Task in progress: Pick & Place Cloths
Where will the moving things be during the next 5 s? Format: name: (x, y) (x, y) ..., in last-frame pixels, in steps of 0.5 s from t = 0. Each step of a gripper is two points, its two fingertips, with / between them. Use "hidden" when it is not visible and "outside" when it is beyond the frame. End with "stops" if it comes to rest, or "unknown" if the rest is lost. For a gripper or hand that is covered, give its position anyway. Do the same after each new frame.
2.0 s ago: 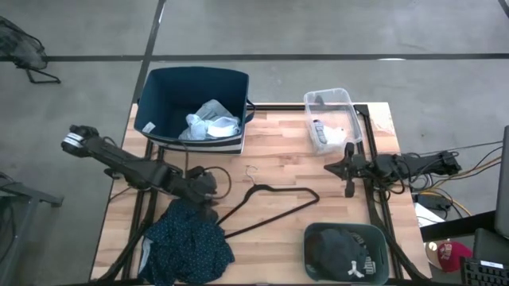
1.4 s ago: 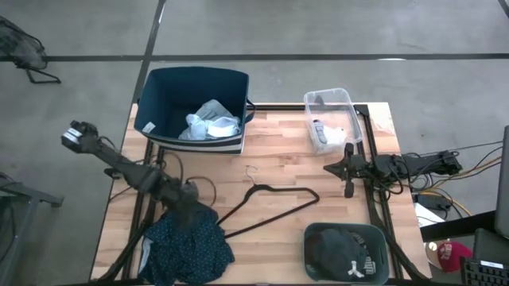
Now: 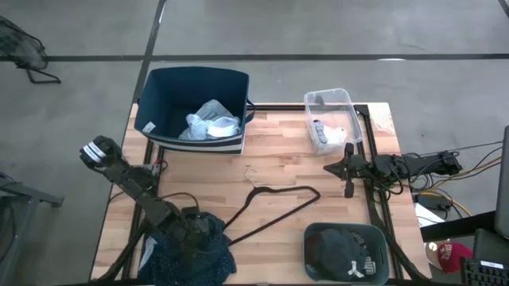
navy dotted shirt: (189, 252) (191, 246) (204, 204) (200, 161) (197, 136) (196, 138) (197, 146) (198, 150) stops
robot's left gripper: (203, 244)/(203, 245) (199, 215)/(199, 215) (193, 161)/(193, 162) (173, 101)/(174, 102) (158, 60)/(160, 60) (182, 82)/(185, 84) (180, 97)/(190, 104) (185, 119)/(193, 132) (181, 158)/(190, 170) (177, 168)/(187, 177) (180, 164)/(191, 171)

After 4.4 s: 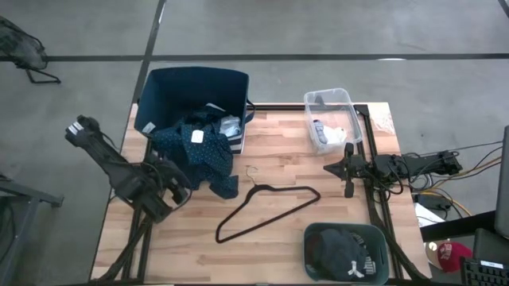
navy dotted shirt: (198, 151) (198, 151) (198, 151) (200, 148) (204, 145) (207, 135) (211, 125) (201, 110) (193, 96) (197, 101) (201, 113)
robot's left gripper: (179, 167)/(189, 178) (178, 166)/(189, 173) (196, 167)/(205, 176) (214, 165)/(222, 176) (219, 158)/(224, 164) (228, 161)/(228, 162) (197, 110)/(197, 110) (172, 70)/(172, 70) (163, 44)/(164, 44) (182, 62)/(183, 63) (197, 103)/(200, 106)

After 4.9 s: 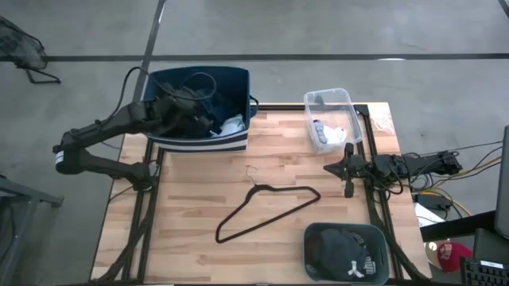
robot's left gripper: (192, 97)/(194, 99) (199, 114)/(206, 122) (198, 124)/(205, 134) (200, 115)/(205, 124) (199, 141)/(199, 142) (203, 170)/(203, 170) (191, 178)/(191, 178) (193, 182)/(192, 183) stops

